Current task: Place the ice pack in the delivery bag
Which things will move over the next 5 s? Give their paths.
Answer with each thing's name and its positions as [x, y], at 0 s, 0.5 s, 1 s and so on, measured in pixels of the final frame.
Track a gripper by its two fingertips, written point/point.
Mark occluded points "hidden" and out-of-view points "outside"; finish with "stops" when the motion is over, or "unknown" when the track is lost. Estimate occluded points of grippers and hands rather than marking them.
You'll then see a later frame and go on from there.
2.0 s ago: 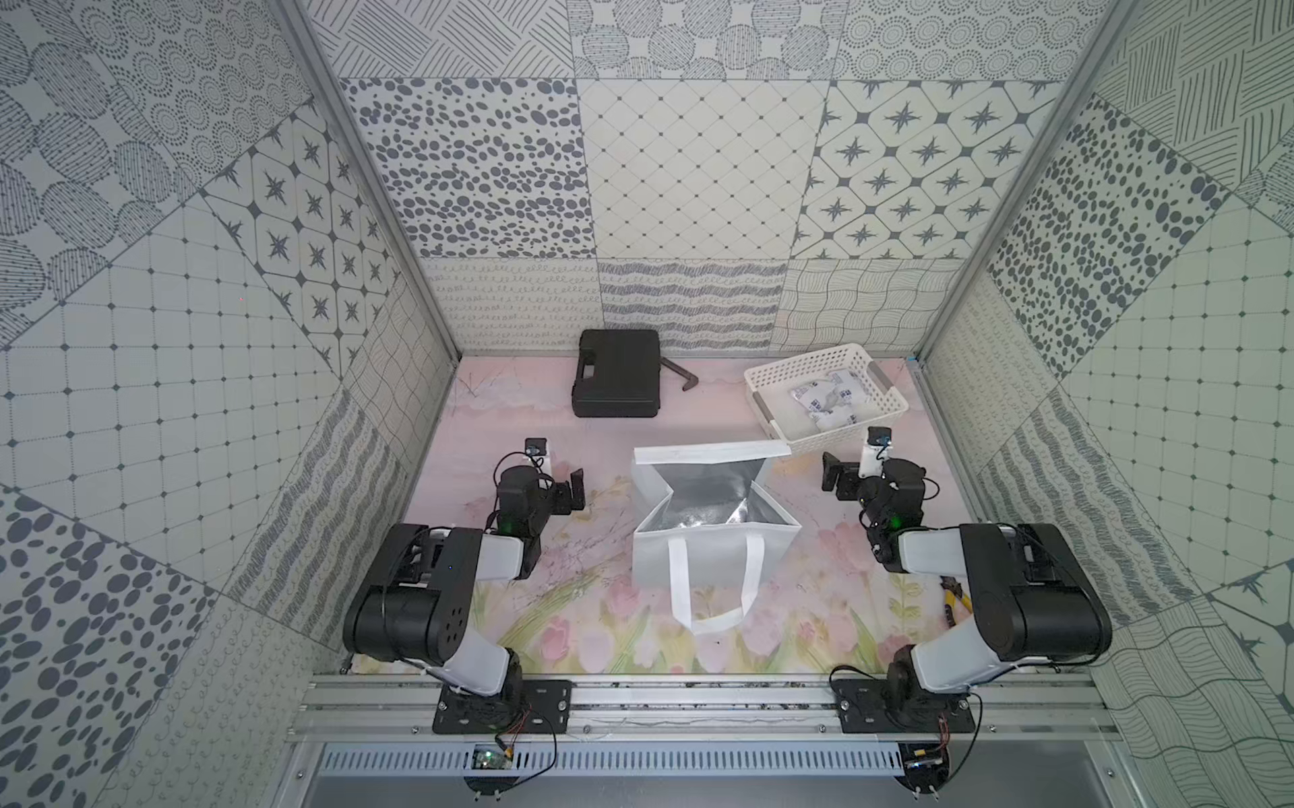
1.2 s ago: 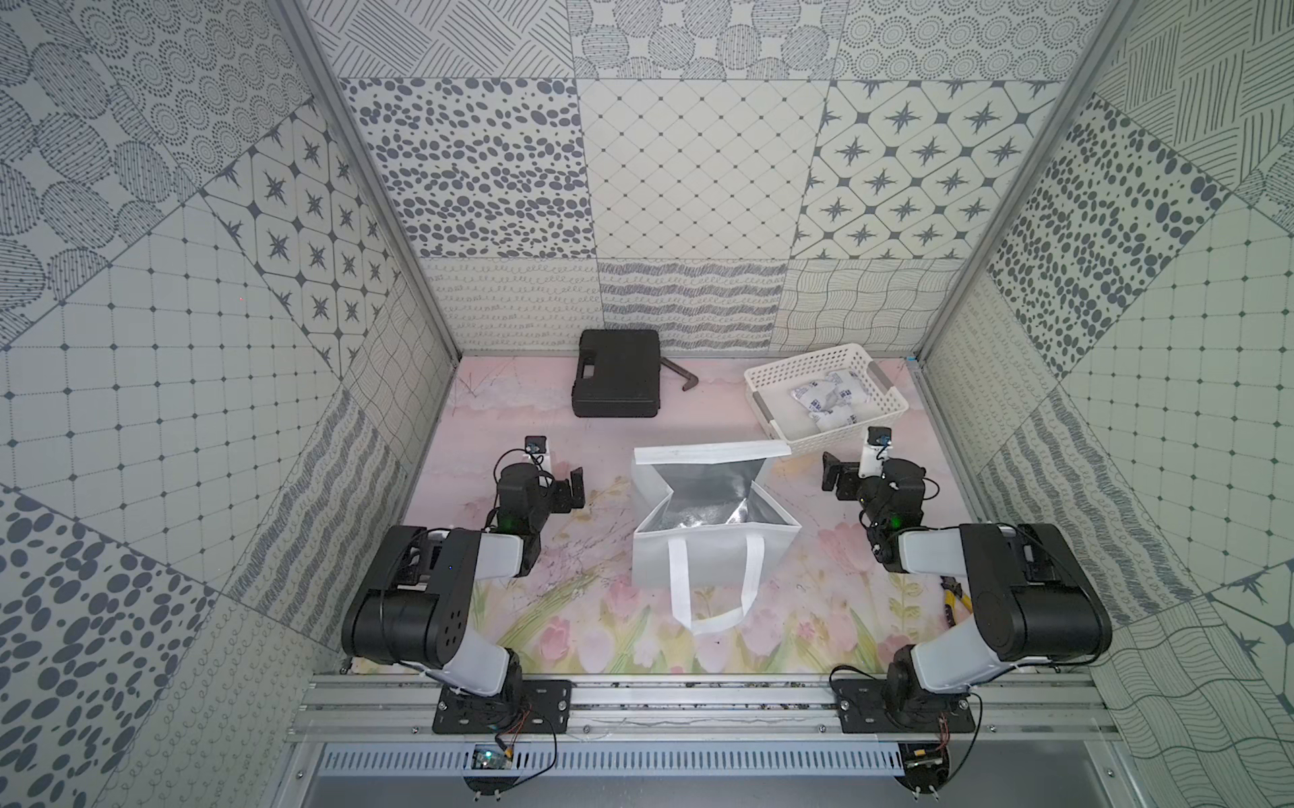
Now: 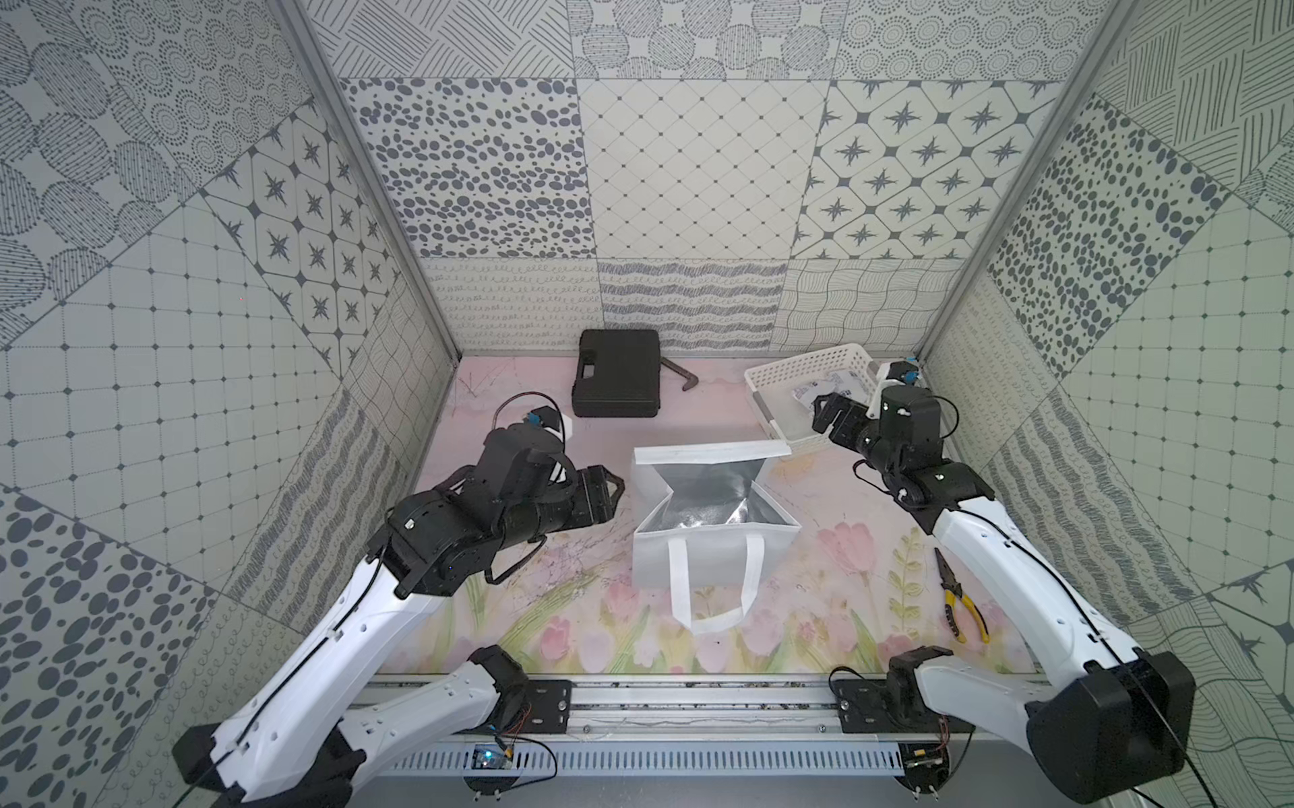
white insulated delivery bag: [712, 521] [712, 521] [712, 521] [700, 517] [657, 499] [653, 499] [651, 495] stops
white plastic basket: [825, 396] [825, 396] [825, 396] [825, 396] [825, 396] [825, 396] [831, 400] [845, 428] stops
white and blue ice pack: [819, 398] [819, 398] [819, 398] [819, 398] [819, 398] [819, 398] [823, 404] [837, 430] stops
white and blue ice pack: hidden [833, 416] [833, 416] [833, 416] hidden [833, 416] [835, 424] [847, 452] stops
left gripper: [623, 481]/[613, 475] [681, 515]/[675, 505] [683, 503]/[671, 497] [659, 493]/[653, 491] [619, 481]/[615, 479] [615, 479]/[611, 477] [617, 467]/[613, 465] [623, 463]/[619, 461] stops
right gripper: [813, 422]/[821, 398] [821, 442]/[831, 412] [821, 463]/[829, 428] [803, 479]/[803, 442] [795, 430]/[805, 396] [831, 388]/[845, 366] [829, 418]/[841, 396] [829, 446]/[841, 424] [822, 435]/[838, 430] [815, 423]/[835, 437] [813, 417]/[834, 440]

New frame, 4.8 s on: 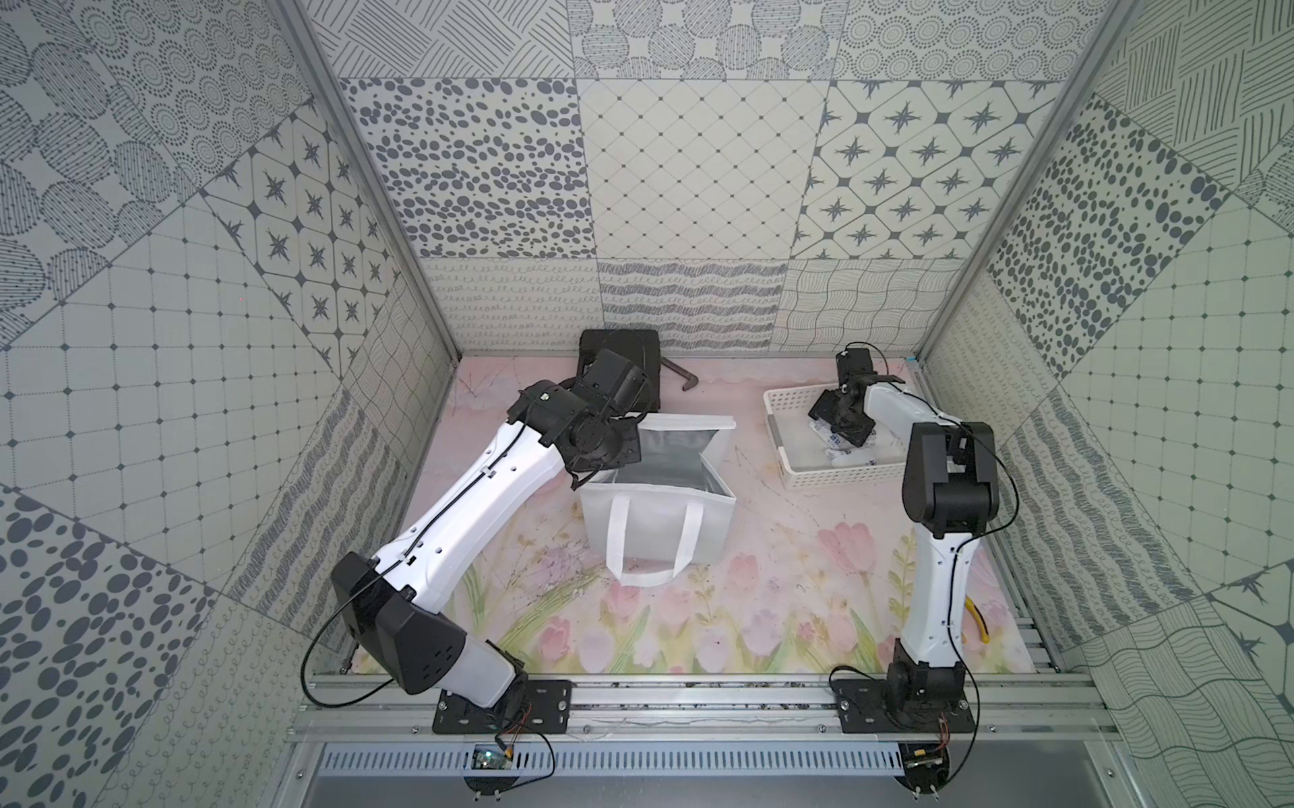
white and blue ice pack: [835, 432] [835, 438] [804, 413] [732, 382] [663, 440] [653, 467] hidden hidden hidden hidden hidden
right gripper: [811, 416]/[833, 440] [817, 419]/[836, 439] [788, 400]/[801, 407] [718, 382]/[724, 374] [647, 448]/[653, 438] [659, 477]/[665, 467] [665, 483]/[675, 473] [750, 424]/[725, 391] [833, 415]/[843, 384] [839, 417]/[853, 392] [812, 423]/[823, 397]

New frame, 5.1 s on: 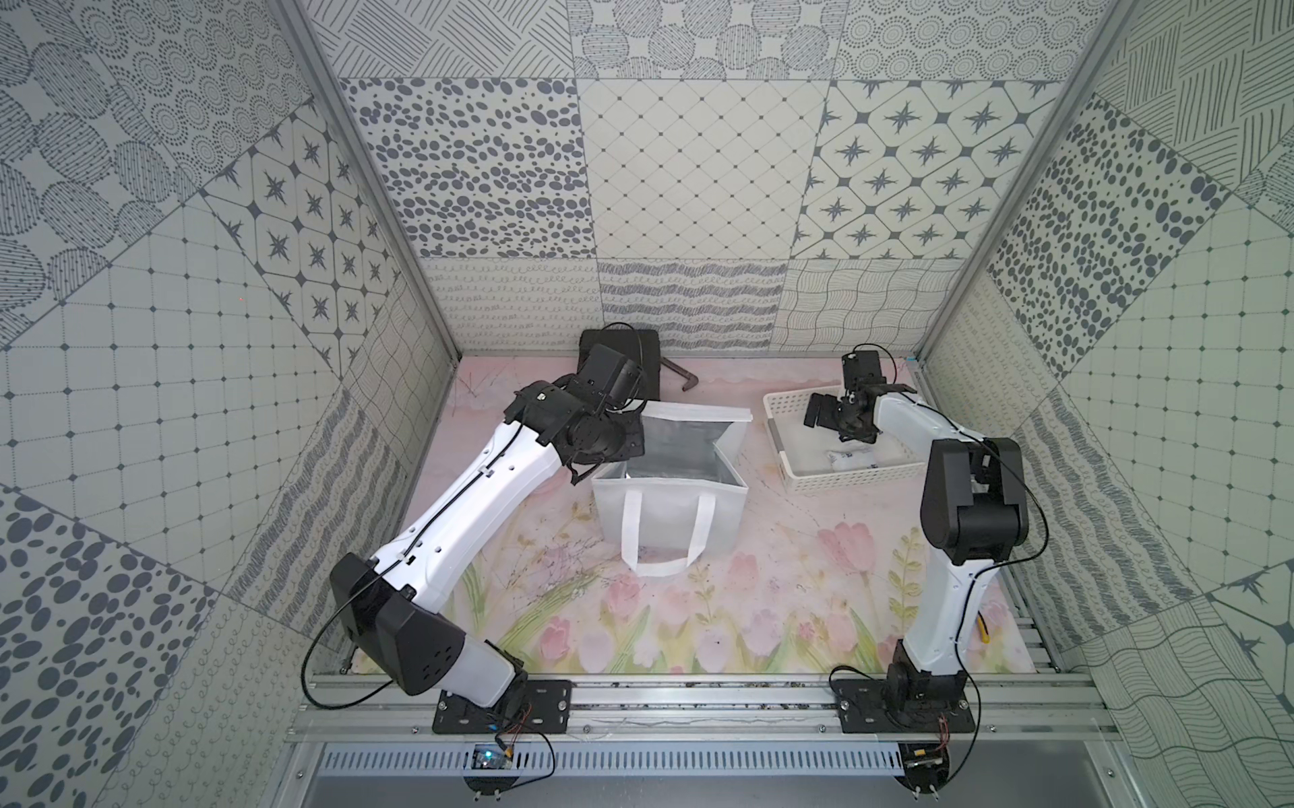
white and blue ice pack: hidden [855, 428] [855, 431] [855, 430] [865, 410] [799, 370] [702, 405] [656, 455] hidden hidden hidden
right gripper: [805, 424]/[815, 398] [841, 408]/[865, 428] [839, 411]/[864, 434] [841, 413]/[859, 428] [852, 395]/[866, 406] [786, 369]/[786, 363] [688, 413]/[691, 403] [657, 466]/[663, 456] [668, 483]/[671, 472] [713, 465]/[682, 440] [789, 404]/[784, 376]

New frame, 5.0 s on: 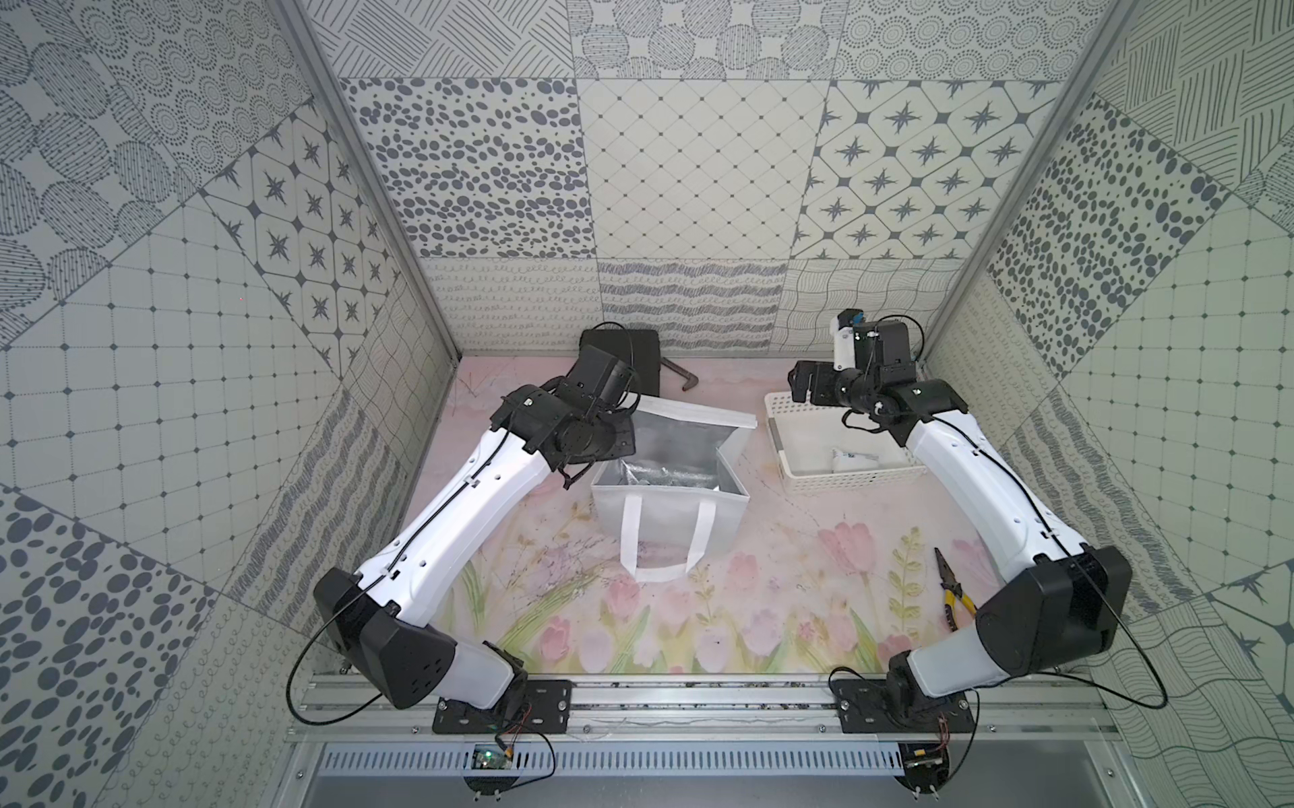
white and blue ice pack: [855, 461] [853, 459] [850, 459] [846, 460] [841, 462] [828, 460] [820, 460] [817, 462] [815, 464] [783, 441] [716, 389]
right gripper: [795, 400]/[791, 372] [812, 416]/[826, 418] [824, 427]/[850, 451] [819, 423]/[847, 445] [819, 425]/[847, 448] [800, 413]/[829, 443] [792, 425]/[822, 447] [794, 448]/[822, 459] [797, 460]/[821, 464] [769, 439]/[784, 439] [701, 399]/[709, 389]

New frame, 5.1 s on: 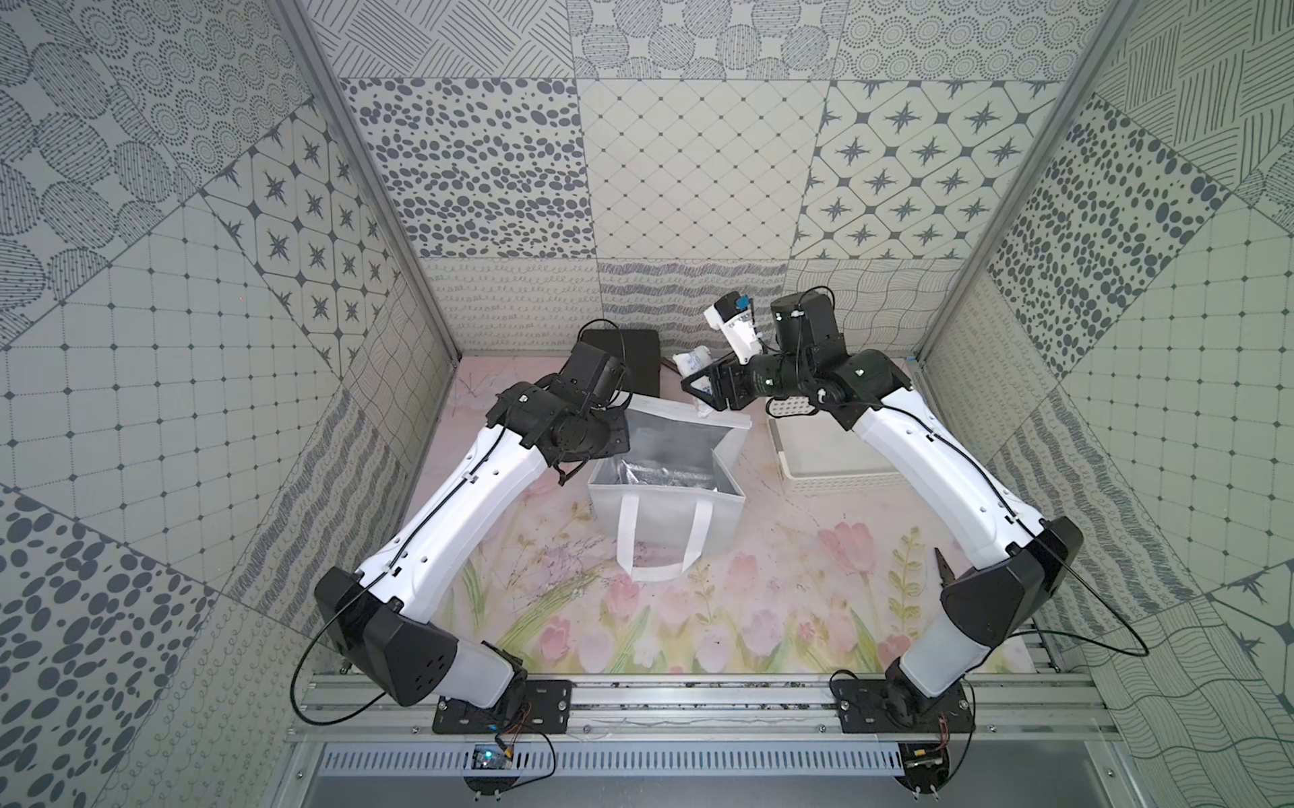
white insulated delivery bag: [667, 483] [667, 482] [667, 476] [666, 473] [663, 473] [668, 473] [683, 459] [680, 450] [670, 447] stops
white and blue ice pack: [698, 376] [665, 428] hidden hidden hidden hidden hidden hidden hidden hidden hidden
left gripper: [617, 450]/[613, 448] [619, 448]/[615, 446] [619, 448]/[615, 446] [619, 448]/[615, 446] [620, 449]/[616, 447] [620, 452]/[616, 450] [632, 464]/[628, 462] [661, 473]/[657, 468] [647, 446]/[641, 429] [639, 436]/[632, 419] [633, 432]/[625, 420]
right gripper: [683, 388]/[689, 376] [653, 446]/[660, 437] [659, 470]/[661, 459] [688, 465]/[661, 440] [710, 455]/[701, 433] [727, 444]/[723, 432] [729, 406]/[725, 397] [710, 371]/[704, 361] [724, 378]/[705, 355] [718, 407]/[694, 380] [705, 438]/[679, 412]

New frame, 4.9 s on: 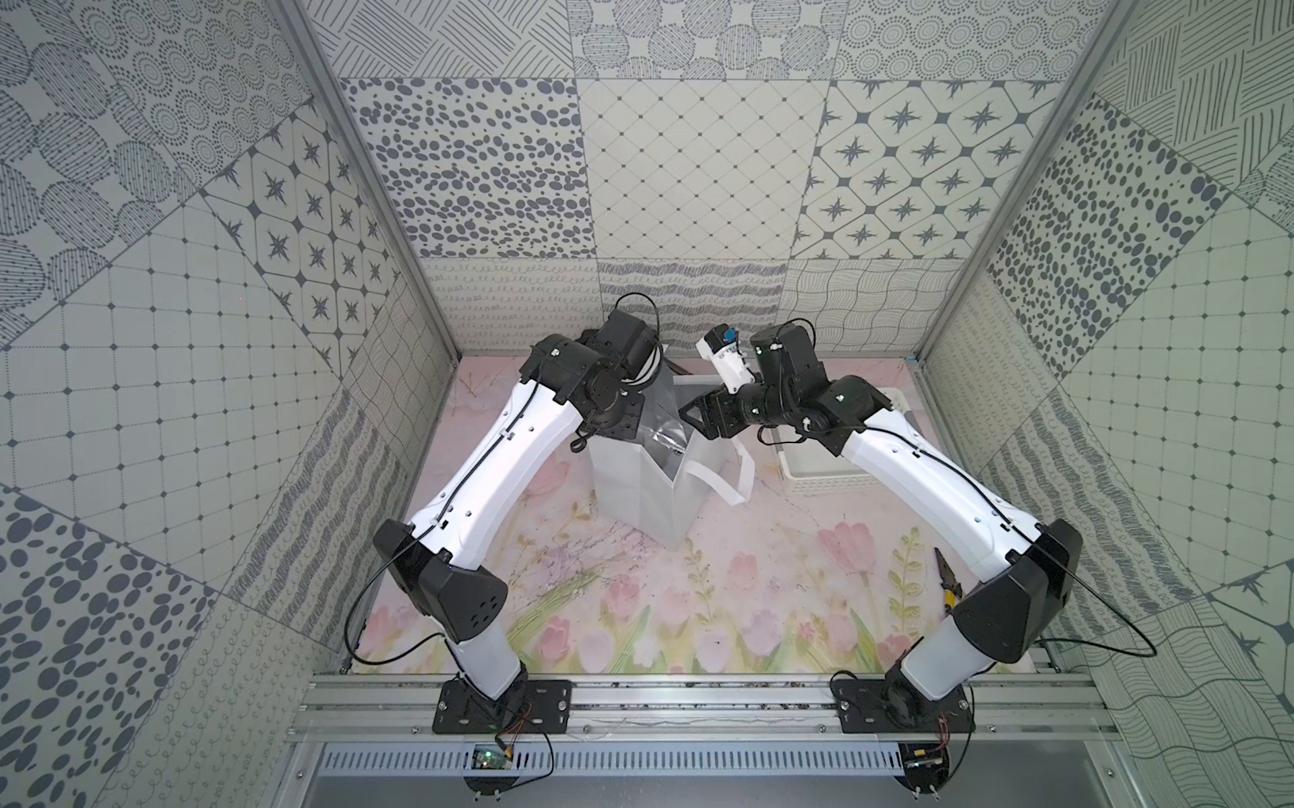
left gripper: [635, 432]/[627, 420] [623, 430]/[617, 418] [601, 414]/[596, 406] [597, 411]/[594, 403] [593, 409]/[591, 401] [592, 408]/[590, 400] [592, 408]/[590, 400] [609, 415]/[605, 408] [617, 417]/[613, 411] stops
right gripper: [706, 438]/[679, 412] [704, 438]/[677, 412] [677, 438]/[645, 406] [669, 447]/[638, 412] [661, 455]/[630, 417] [675, 446]/[656, 418] [695, 434]/[689, 418] [732, 416]/[730, 403] [710, 437]/[688, 410] [678, 464]/[642, 428] [656, 483]/[621, 452]

